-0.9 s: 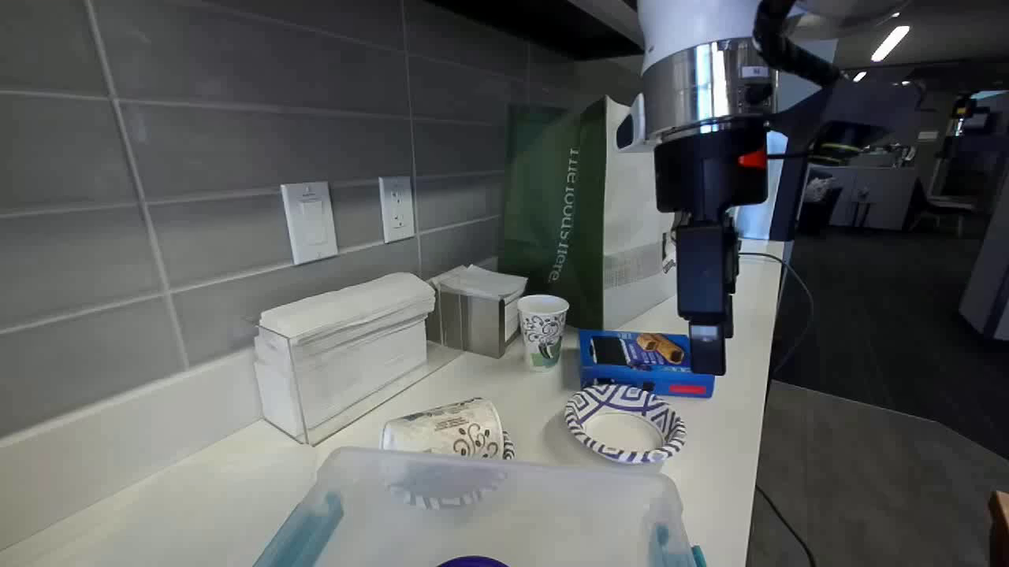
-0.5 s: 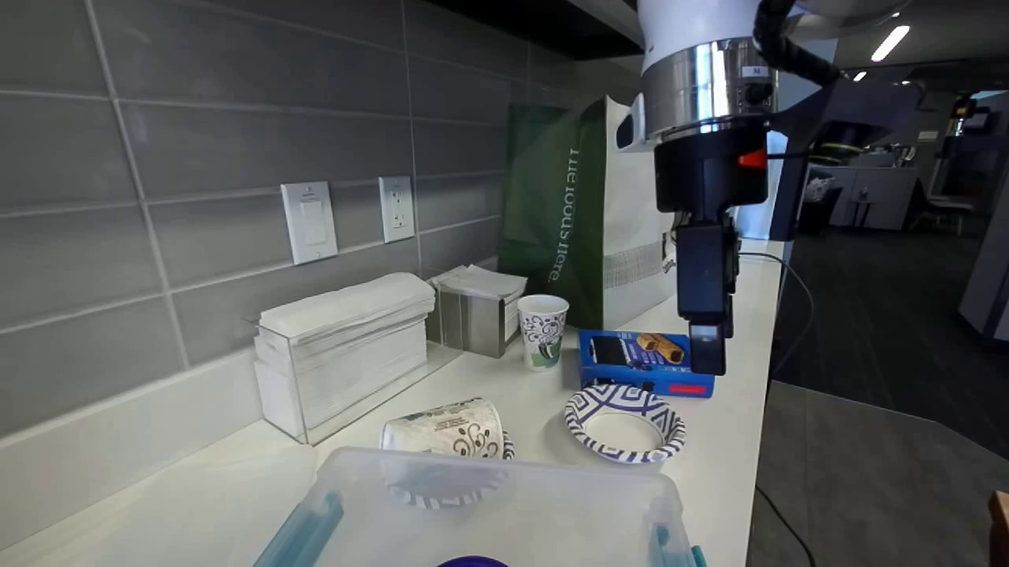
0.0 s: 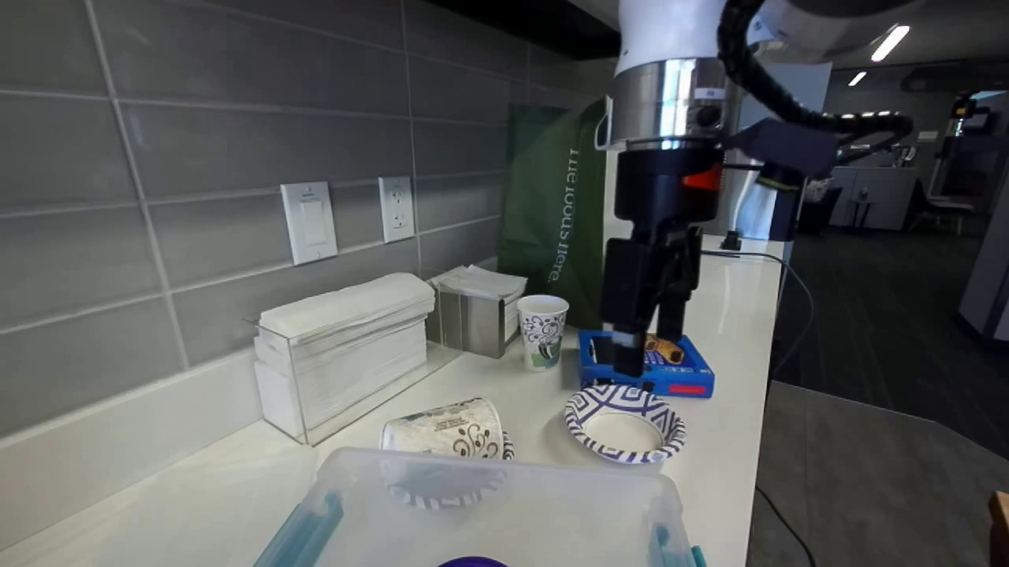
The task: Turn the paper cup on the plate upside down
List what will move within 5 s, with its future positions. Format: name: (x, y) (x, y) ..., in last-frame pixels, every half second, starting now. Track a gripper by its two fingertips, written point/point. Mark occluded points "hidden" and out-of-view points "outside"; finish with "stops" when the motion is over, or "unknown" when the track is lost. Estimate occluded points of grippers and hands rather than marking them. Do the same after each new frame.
gripper: (671, 339)/(637, 372) (583, 332)/(520, 364) (556, 338)/(481, 378) (513, 343)/(439, 387) (509, 343)/(434, 386) (484, 353)/(411, 398) (467, 373)/(395, 422) (459, 382)/(387, 431) (457, 391)/(397, 434) (451, 390)/(396, 429) (455, 388)/(410, 424)

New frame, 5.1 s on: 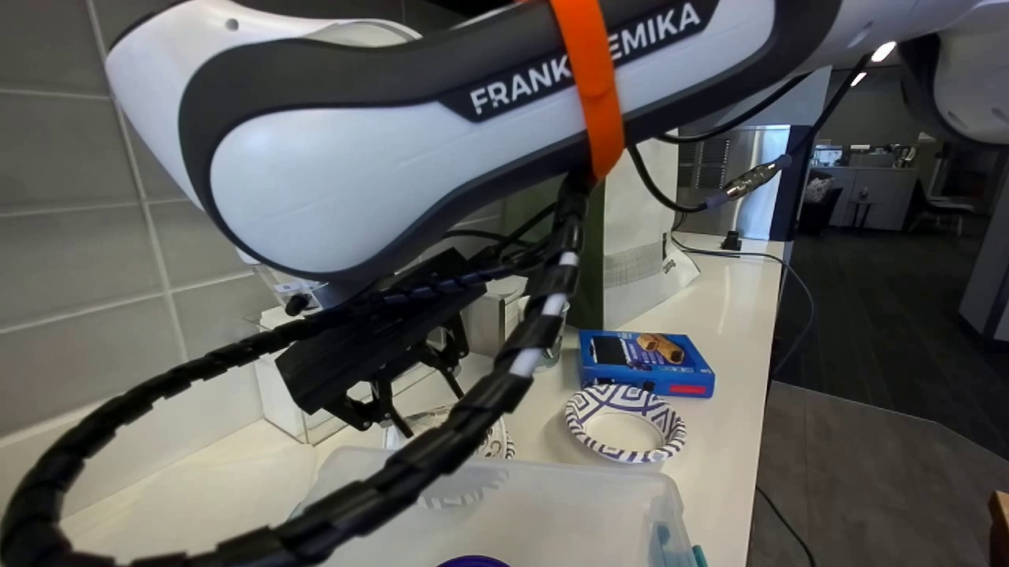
gripper: (455, 389)/(410, 424) (446, 385)/(399, 421) (439, 393)/(394, 426) (431, 399)/(386, 431) (428, 406)/(398, 427) (420, 412)/(414, 416) (420, 403)/(414, 407) (403, 352)/(397, 355) (410, 316)/(403, 318) (407, 325)/(371, 343) (455, 301)/(377, 353)

